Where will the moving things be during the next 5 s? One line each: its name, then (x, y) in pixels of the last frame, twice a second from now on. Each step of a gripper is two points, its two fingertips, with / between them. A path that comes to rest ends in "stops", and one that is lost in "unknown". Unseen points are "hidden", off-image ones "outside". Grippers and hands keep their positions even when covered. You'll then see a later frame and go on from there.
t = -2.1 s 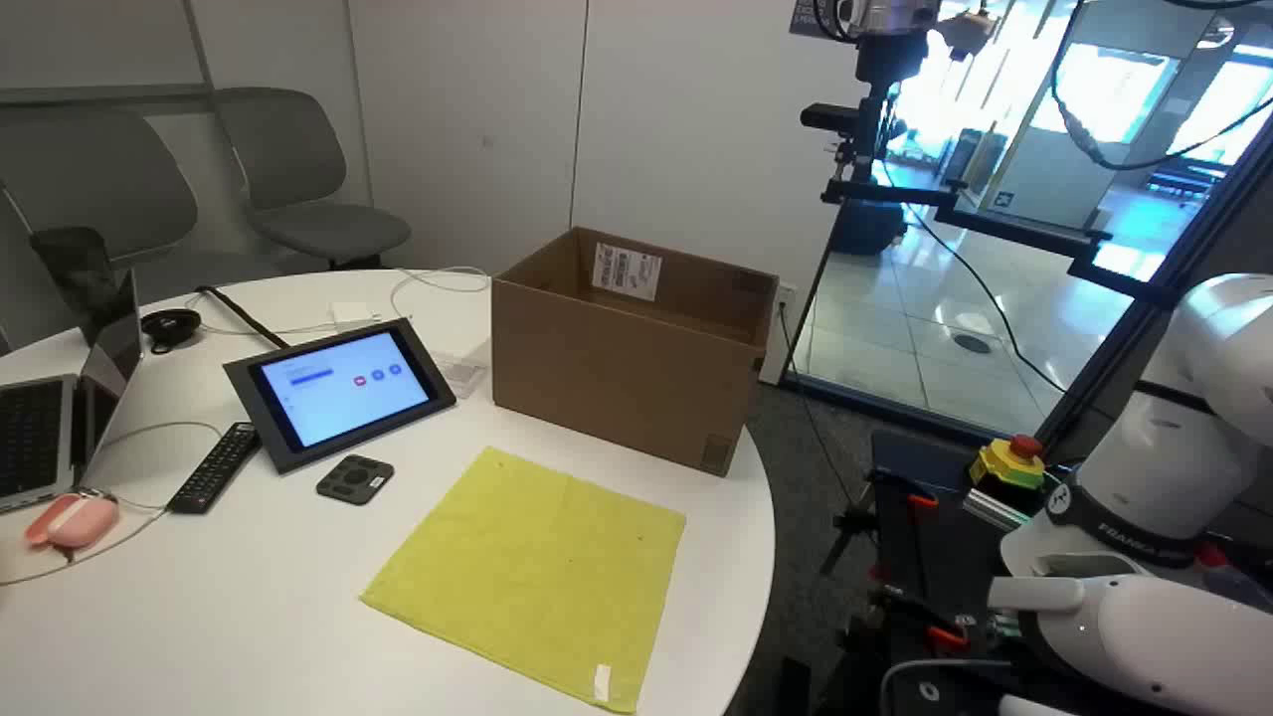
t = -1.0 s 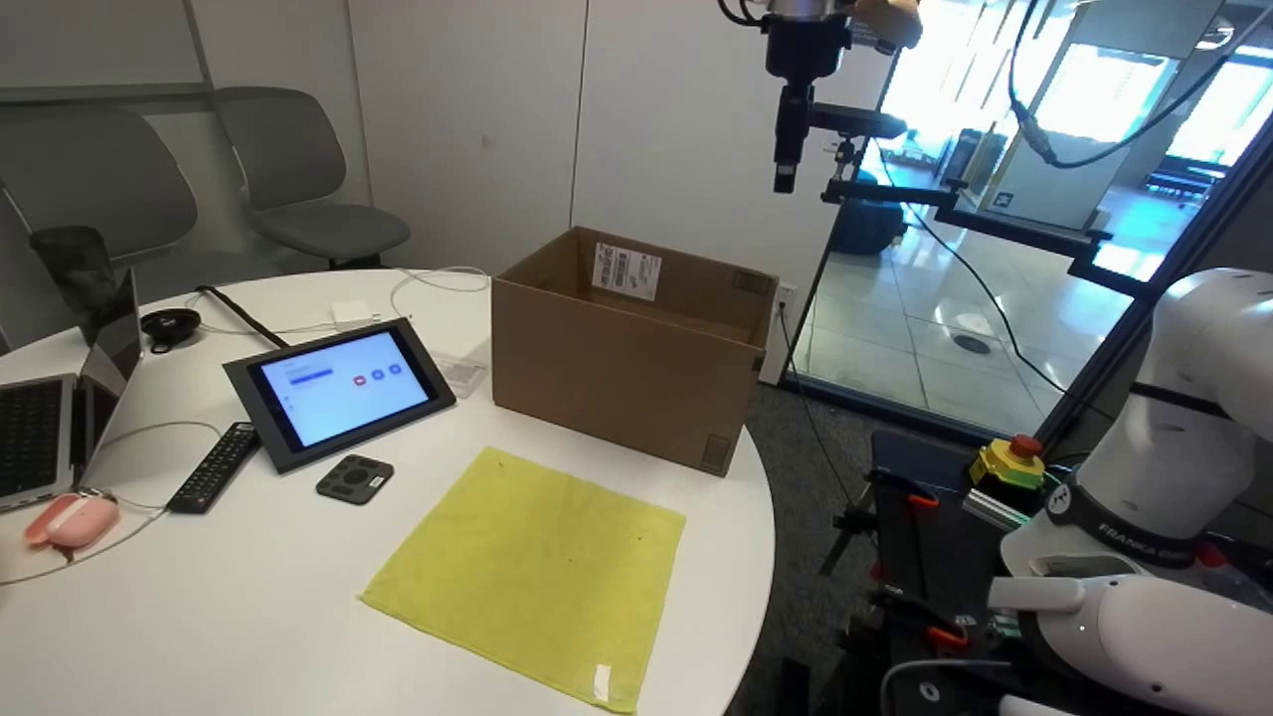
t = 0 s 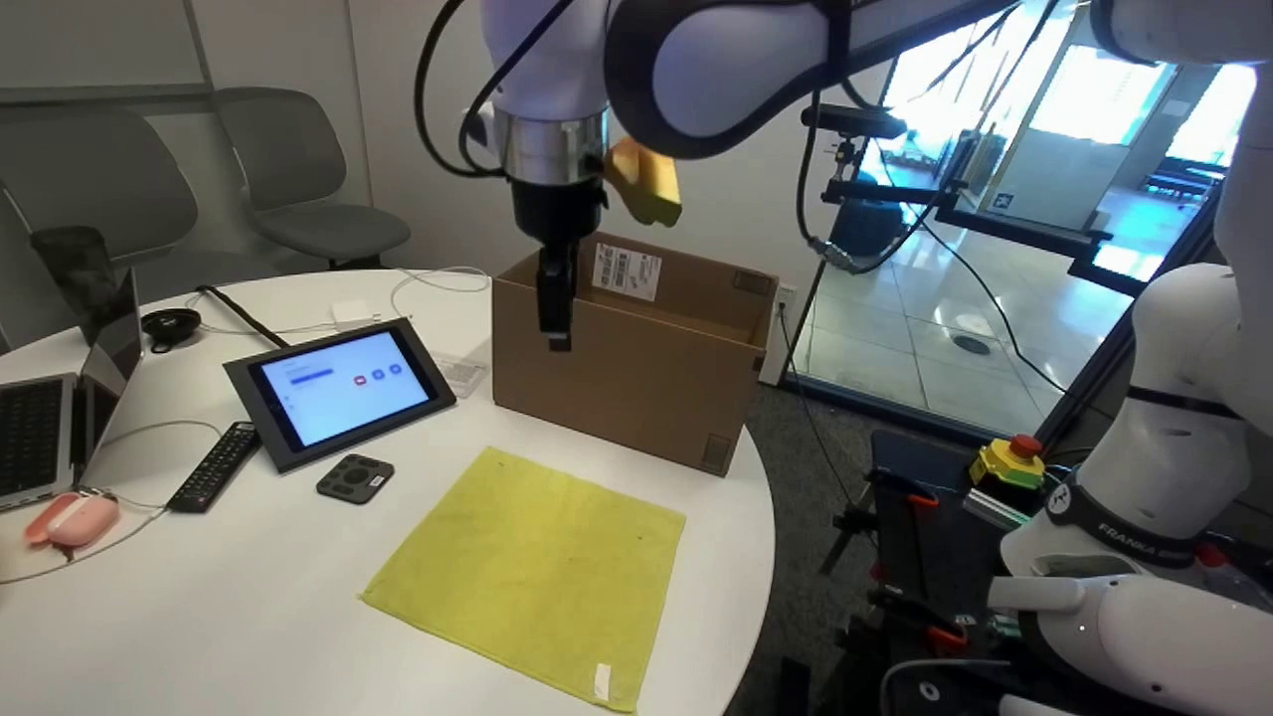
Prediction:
gripper: (566, 290)/(561, 343) (517, 406)/(514, 476) (493, 535)/(483, 626) (477, 621)/outside (445, 682)/outside outside outside (431, 714)/outside outside outside (424, 611)/(419, 624)

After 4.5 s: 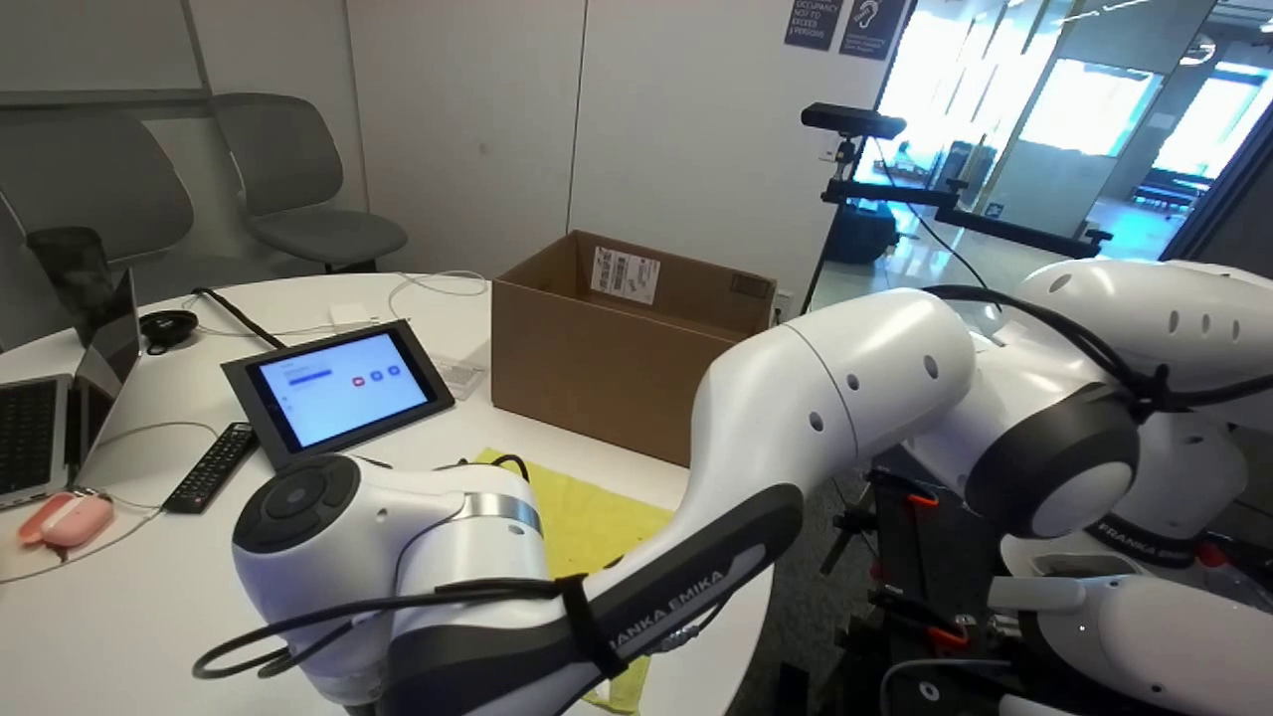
green marker: hidden hidden (457, 516) (476, 494) (497, 482) (527, 497) (551, 513) (563, 526) (571, 538) stops
gripper: outside (426, 601)/(420, 614) (459, 507)/(455, 516) (474, 490)/(470, 499) (493, 474)/(491, 482) (523, 489)/(521, 497) (549, 511)/(545, 519) (576, 512)/(571, 520) (573, 526)/(569, 533) (568, 530)/(562, 539) (575, 511)/(548, 547)

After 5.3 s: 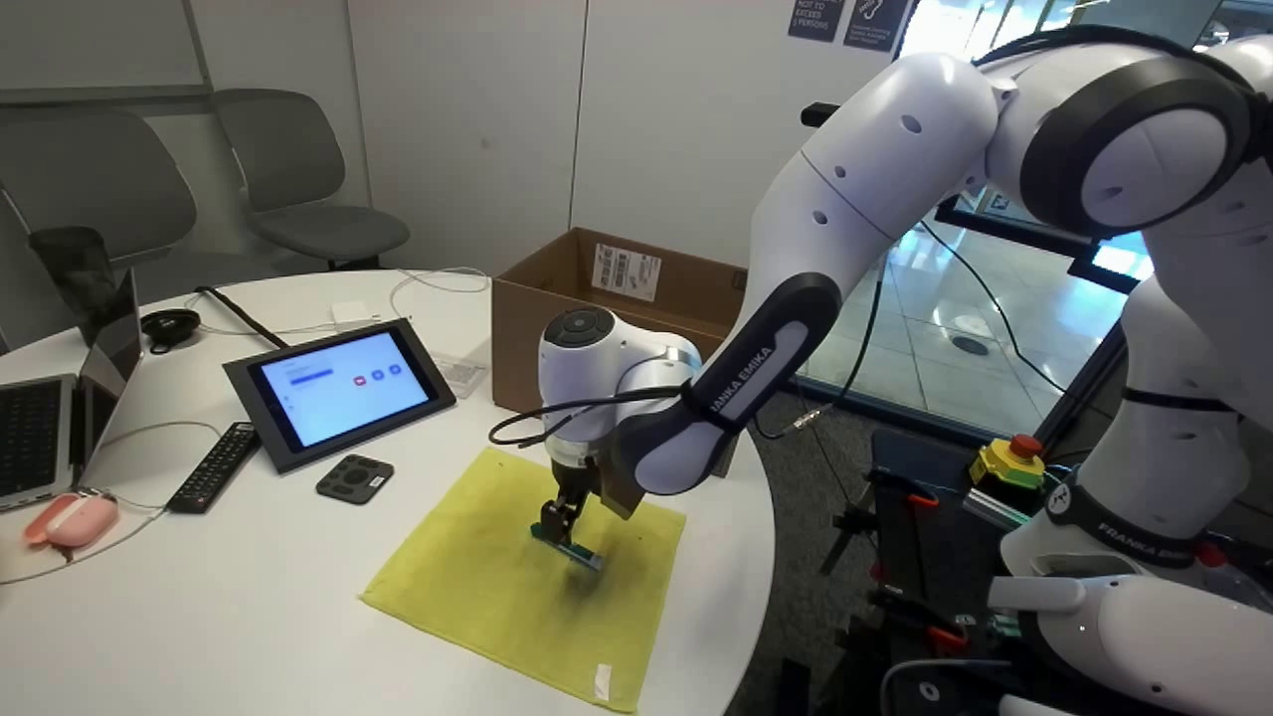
gripper: (596, 494)/(564, 540) (643, 468)/(617, 511) (676, 482)/(650, 524) (692, 508)/(663, 548) (682, 509)/(650, 545) (672, 516)/(649, 540) (664, 519)/(651, 533) (638, 516)/(638, 516) (621, 506)/(620, 508) (605, 536)/(605, 539) (610, 608)/(611, 612)

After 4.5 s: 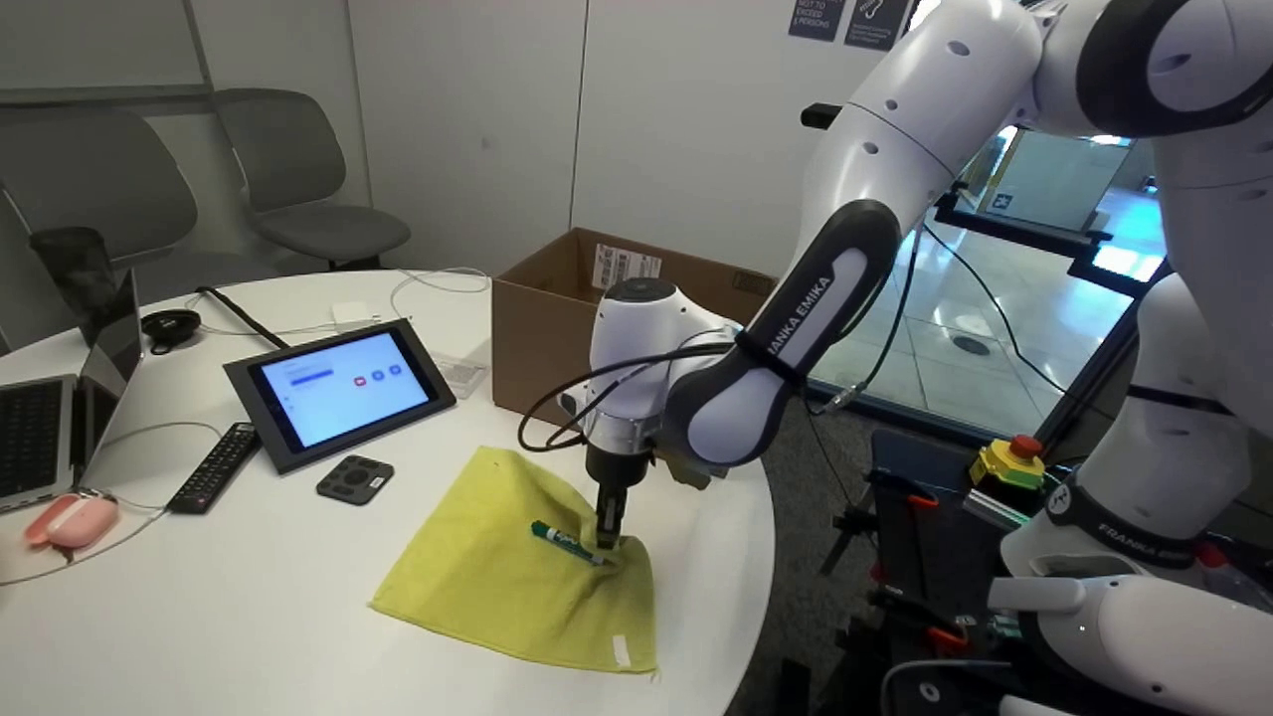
yellow cloth: (517, 569) (518, 580) (519, 590) stops
gripper: (605, 540)/(604, 543) (611, 612)/(612, 616) (613, 627)/(621, 648) (579, 571)/(594, 633) (523, 488)/(511, 551) (496, 456)/(470, 511) (504, 461)/(473, 509) (510, 474)/(478, 519) (507, 482)/(476, 526) (499, 497)/(481, 525) (497, 496)/(481, 524)

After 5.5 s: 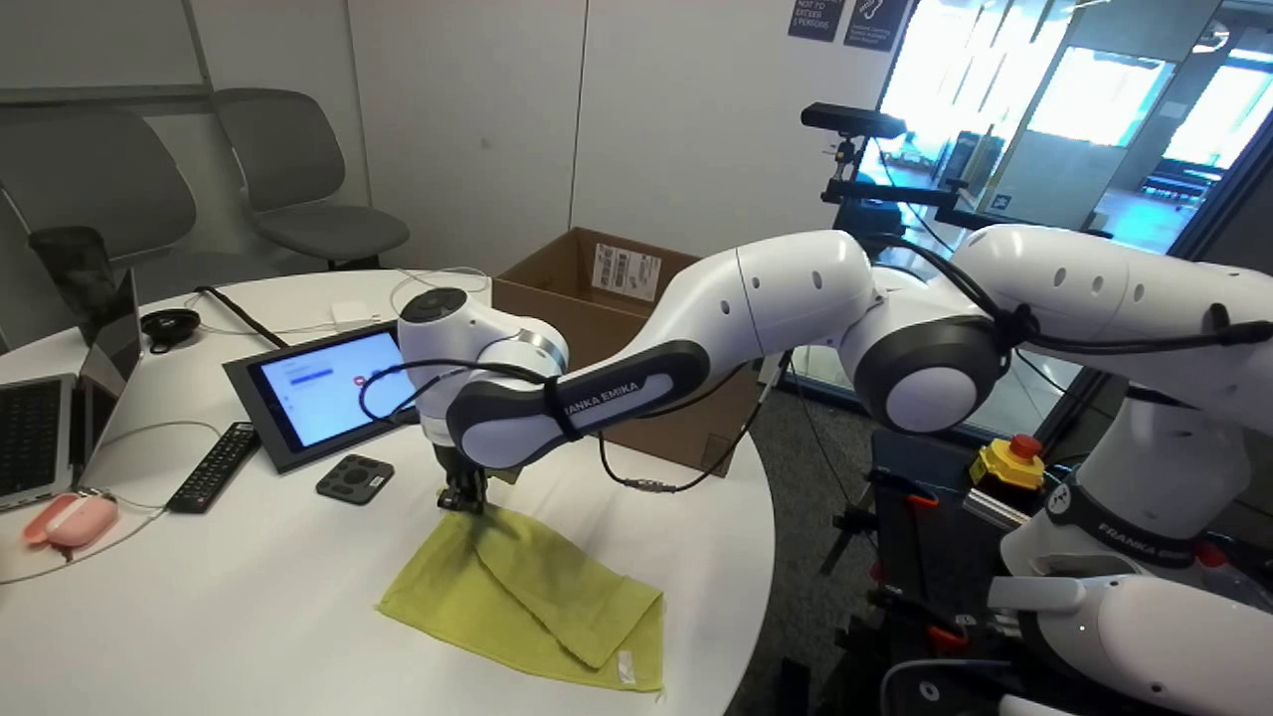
yellow cloth: (519, 597) (519, 598) (512, 603) (501, 614) (493, 629) stops
gripper: (480, 504)/(479, 506) (485, 510)/(484, 513) (452, 498)/(452, 500) (409, 581)/(409, 583) (412, 677)/(412, 678) (421, 645)/(418, 689) (423, 559)/(430, 629) (461, 508)/(475, 568) (549, 491)/(543, 550) (651, 488)/(628, 541) (684, 526)/(640, 571)

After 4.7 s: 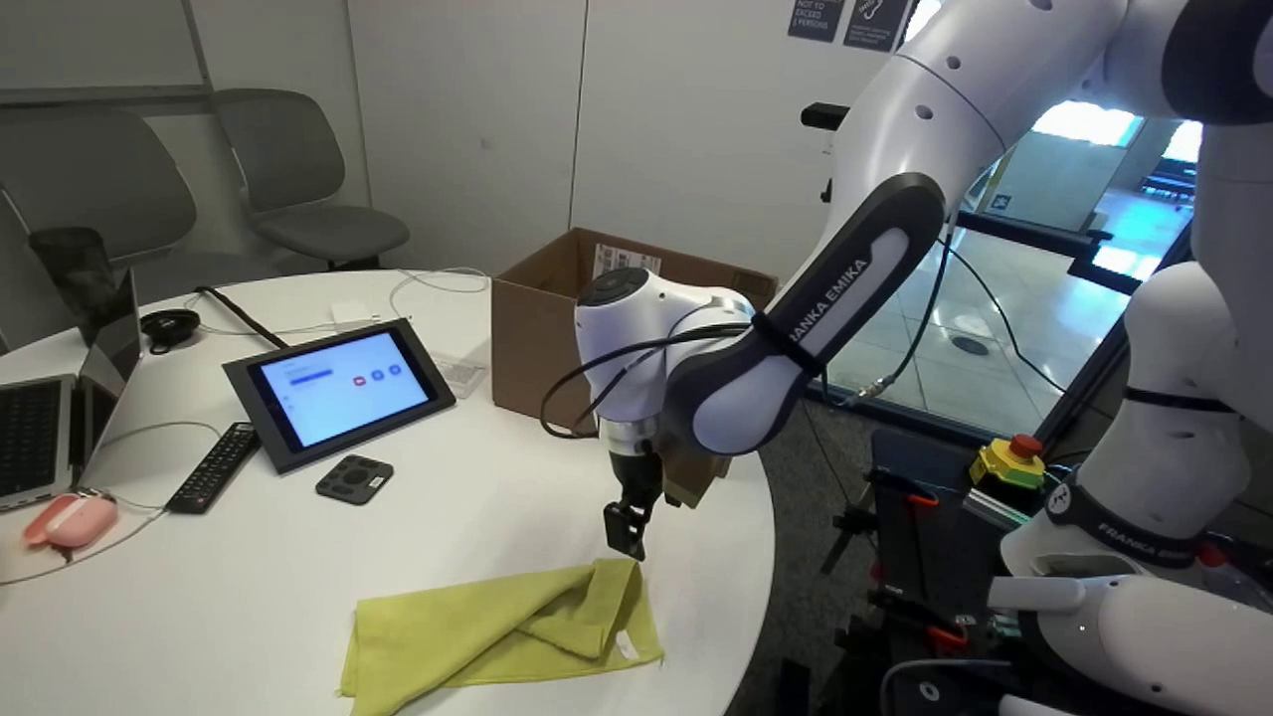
yellow cloth: (491, 632) (491, 632) (491, 632) (491, 632) (491, 632) (501, 634) (512, 634) (528, 631) (547, 627) (556, 624) (559, 622)
gripper: (671, 503)/(638, 553) (694, 549)/(641, 587) (680, 594)/(615, 614) (675, 602)/(611, 615) (670, 597)/(606, 608) (664, 612)/(618, 621) (646, 620)/(639, 621) (657, 612)/(652, 612) (679, 588)/(674, 588) (657, 543)/(652, 544) (570, 530)/(565, 531)

